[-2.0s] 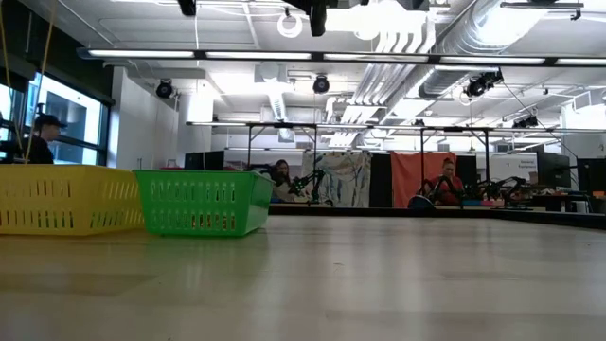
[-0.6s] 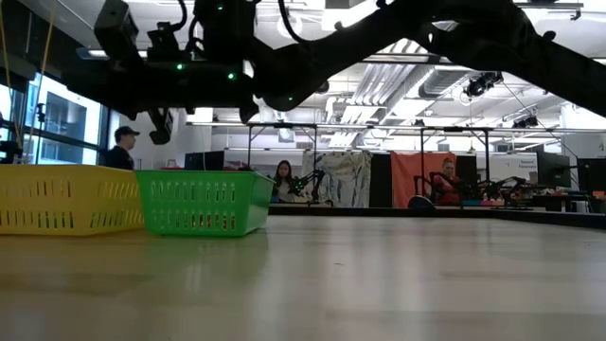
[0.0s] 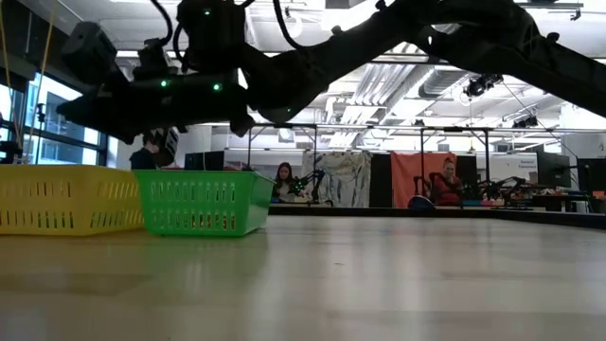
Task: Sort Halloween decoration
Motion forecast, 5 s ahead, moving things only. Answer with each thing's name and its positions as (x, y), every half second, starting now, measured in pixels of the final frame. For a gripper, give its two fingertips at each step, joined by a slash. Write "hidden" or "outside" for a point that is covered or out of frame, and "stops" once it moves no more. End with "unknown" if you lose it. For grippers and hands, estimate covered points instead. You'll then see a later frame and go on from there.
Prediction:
robot's right gripper: (64, 111)/(65, 112) (83, 137)/(86, 139) (68, 132)/(75, 138) (57, 125)/(76, 143) (76, 114)/(92, 136) (116, 94)/(116, 94) (205, 137)/(205, 137) (303, 123)/(303, 123) (308, 48)/(308, 48) outside outside

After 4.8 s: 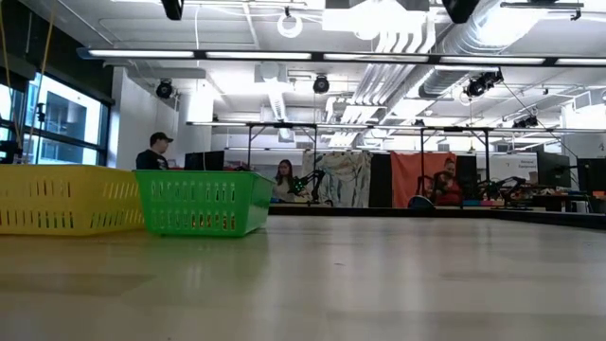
robot's left gripper: outside outside outside (153, 30)/(153, 30) (155, 66)/(155, 66) (149, 80)/(149, 80) stops
robot's right gripper: outside outside outside outside outside outside outside (455, 25)/(455, 25) (471, 52)/(471, 52) (474, 116)/(474, 116) (484, 104)/(484, 104)

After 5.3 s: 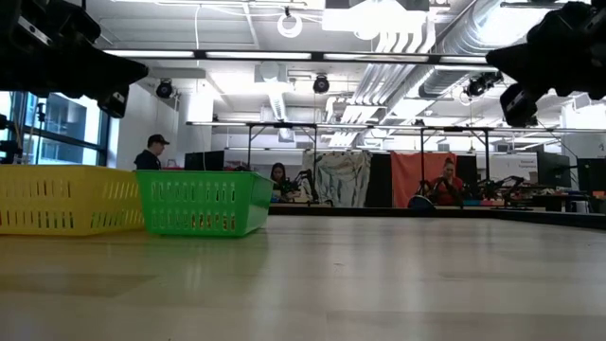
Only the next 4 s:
robot's right gripper: (487, 60)/(487, 60) (487, 65)/(487, 65) (487, 80)/(487, 80) stops

